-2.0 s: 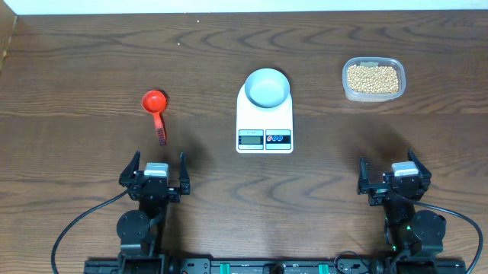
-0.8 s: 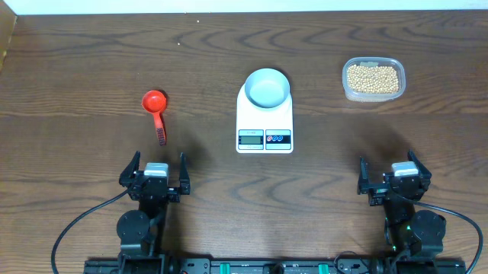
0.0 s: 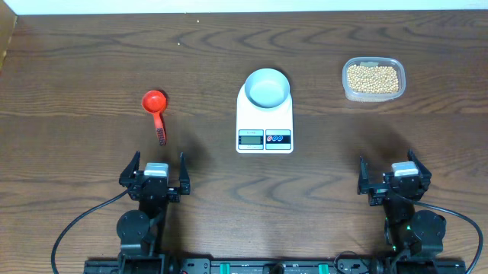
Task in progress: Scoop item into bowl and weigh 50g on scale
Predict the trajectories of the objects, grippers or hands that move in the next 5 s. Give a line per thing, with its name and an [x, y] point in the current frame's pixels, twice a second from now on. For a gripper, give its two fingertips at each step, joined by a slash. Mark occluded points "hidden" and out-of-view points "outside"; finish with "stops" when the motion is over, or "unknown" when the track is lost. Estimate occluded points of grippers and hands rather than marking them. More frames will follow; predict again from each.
robot's left gripper: [141, 151]/[182, 156] [141, 151]/[182, 156] [141, 151]/[182, 156] [141, 151]/[182, 156] [141, 151]/[182, 156] [141, 151]/[182, 156] [141, 151]/[182, 156] [141, 151]/[182, 156] [141, 152]/[182, 155] [139, 134]/[180, 137] [136, 95]/[174, 94]

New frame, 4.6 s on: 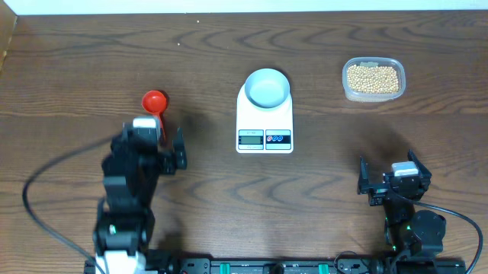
red measuring scoop: [156, 111] [156, 111] [156, 111] [156, 111] [156, 108] [160, 92] [181, 88] [206, 98] [224, 105] [240, 108] [246, 93]
robot's left gripper: [139, 125]/[180, 128] [138, 94]/[174, 92] [126, 95]/[152, 91] [136, 105]/[153, 102] [143, 104]/[150, 103] [148, 86]/[149, 86] [170, 86]/[171, 85] [214, 111]/[214, 110] [221, 114]/[222, 113] [228, 103]/[229, 102] [232, 91]/[233, 90]
robot's right gripper: [362, 158]/[406, 152] [362, 158]/[406, 152] [362, 158]/[406, 152] [362, 158]/[406, 152] [362, 158]/[406, 152] [362, 158]/[406, 152] [362, 158]/[406, 152] [362, 158]/[406, 152] [356, 157]/[399, 147] [336, 157]/[374, 137] [321, 119]/[346, 97]

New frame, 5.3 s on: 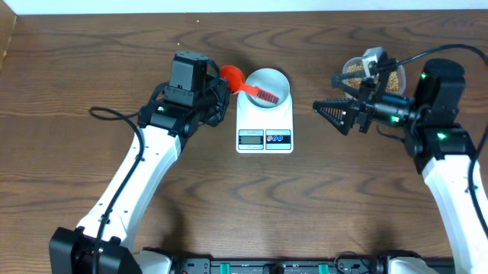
red measuring scoop: [243, 84] [255, 91] [264, 100] [267, 103] [271, 105] [272, 106] [275, 107] [276, 107] [280, 107] [303, 107] [314, 107]
robot's left gripper: [229, 90]/[229, 89] [239, 99]/[239, 97] [255, 111]/[256, 110] [258, 112]/[258, 111] [261, 115]/[262, 114] [262, 116]/[262, 114] [264, 117]/[265, 116] [266, 118]/[266, 117] [259, 139]/[270, 104] [246, 130]/[274, 109] [234, 128]/[269, 123]
robot's right gripper: [315, 104]/[329, 81] [302, 102]/[313, 89] [281, 108]/[291, 104] [283, 109]/[290, 107] [281, 111]/[287, 109] [280, 112]/[284, 110] [280, 112]/[283, 111] [281, 112]/[281, 112] [282, 113]/[282, 113] [310, 110]/[310, 110] [316, 110]/[316, 110]

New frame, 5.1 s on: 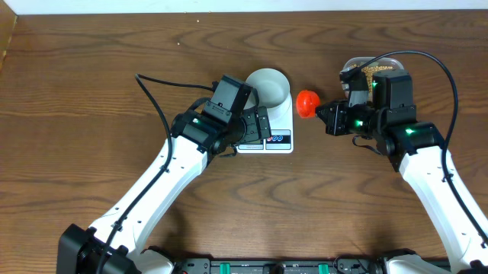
red measuring scoop: [315, 107] [321, 104] [334, 97] [375, 76] [383, 78] [387, 80] stops
robot's left gripper: [234, 127]/[268, 122] [231, 132]/[266, 127] [230, 130]/[263, 126] [241, 123]/[255, 122] [260, 133]/[261, 133] [270, 135]/[271, 135] stops
robot's right gripper: [317, 110]/[317, 110] [323, 107]/[323, 107] [333, 103]/[333, 103] [382, 80]/[382, 80] [387, 82]/[387, 82] [387, 85]/[387, 85] stops

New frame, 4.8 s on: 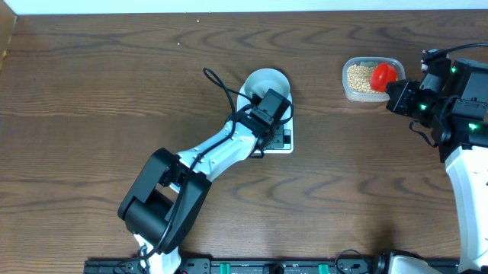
robot's left gripper: [270, 137]/[271, 137] [271, 137]/[272, 137] [272, 136]/[273, 136] [273, 134]/[274, 134] [274, 121]/[275, 121] [255, 126]/[256, 127] [248, 126]/[250, 127] [234, 119]/[235, 119] [235, 121]/[236, 121] [238, 124]/[239, 124] [223, 116]/[256, 134]

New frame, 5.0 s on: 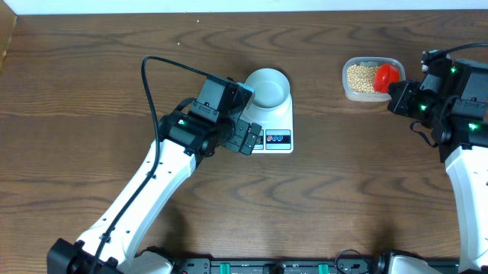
red measuring scoop: [390, 81] [404, 71] [414, 64] [405, 76] [394, 79] [388, 80] [381, 81] [377, 81] [373, 81] [390, 79] [386, 74]
robot's right gripper: [390, 86]/[390, 86] [395, 88]/[395, 88] [413, 68]/[413, 68] [406, 75]/[406, 75] [394, 82]/[394, 82] [378, 83]/[378, 83] [375, 83]/[375, 83] [376, 83]/[376, 83] [378, 82]/[378, 82] [397, 81]/[397, 81] [395, 76]/[395, 76]

